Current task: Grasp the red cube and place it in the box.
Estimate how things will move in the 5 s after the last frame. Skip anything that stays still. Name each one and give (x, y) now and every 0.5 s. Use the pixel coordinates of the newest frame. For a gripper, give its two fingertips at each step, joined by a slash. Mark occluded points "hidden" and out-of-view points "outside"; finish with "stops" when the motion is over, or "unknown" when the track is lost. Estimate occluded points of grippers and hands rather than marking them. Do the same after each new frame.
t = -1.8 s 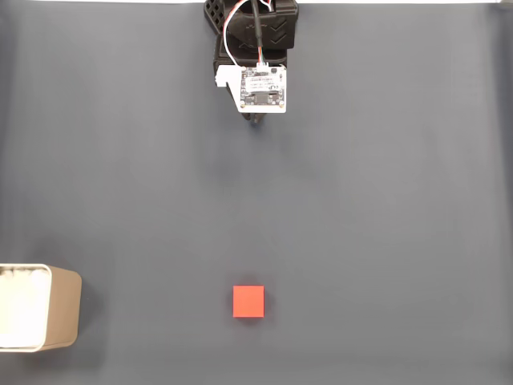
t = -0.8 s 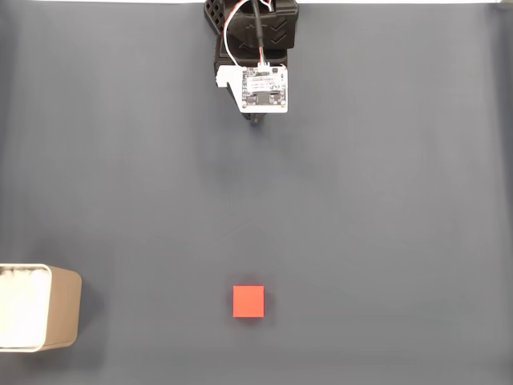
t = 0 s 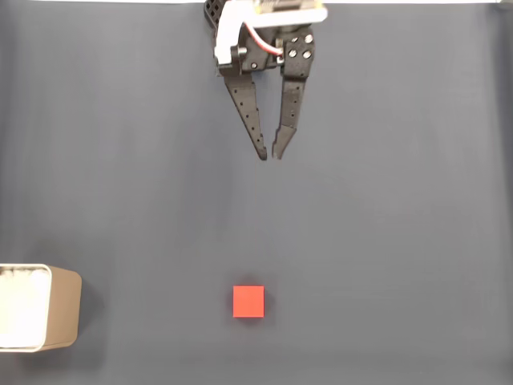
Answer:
robot gripper: (264, 159)/(277, 158) (269, 184)/(283, 185) (262, 215)/(275, 216) (254, 246)/(267, 247) (247, 277)/(260, 278) (240, 286)/(282, 286) (234, 295)/(305, 295) (228, 292)/(302, 293) (228, 295)/(301, 298) (229, 298)/(301, 301) (229, 301)/(300, 304)

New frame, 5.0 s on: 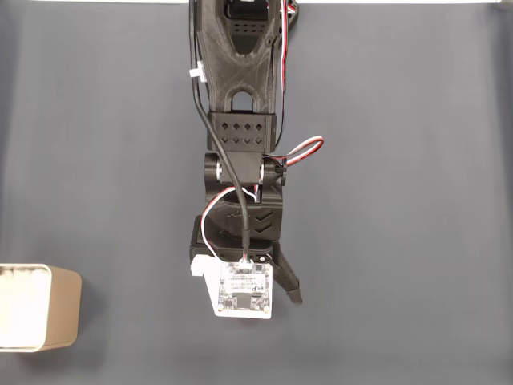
red cube: hidden hidden hidden hidden hidden (213, 310) (160, 315) (107, 315) (57, 312) (7, 310) hidden
robot gripper: (229, 301)/(300, 304) (227, 302)/(289, 306) (230, 302)/(274, 305) (230, 302)/(262, 304) (220, 300)/(255, 303) (199, 310)/(238, 315) (139, 317)/(184, 331) (89, 316)/(130, 334) (45, 314)/(78, 334) (0, 312)/(26, 334) (0, 303)/(0, 329)

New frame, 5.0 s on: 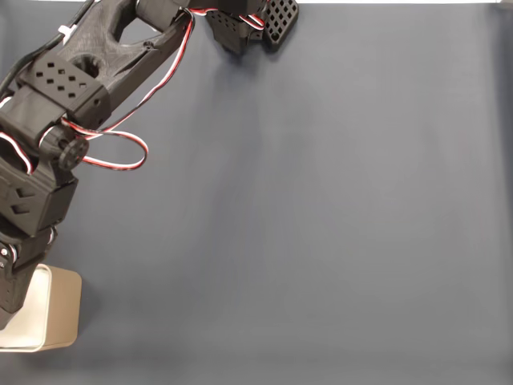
red cube: hidden hidden (1, 304) (13, 306) (22, 308) stops
robot gripper: (0, 303)/(0, 329) (0, 300)/(1, 325) (0, 301)/(12, 329) (0, 302)/(48, 337) (0, 302)/(64, 342) (0, 304)/(33, 337) (103, 307)/(118, 319) (218, 234)/(231, 235) (250, 148)/(258, 148) (252, 122)/(257, 123) (252, 122)/(257, 123)

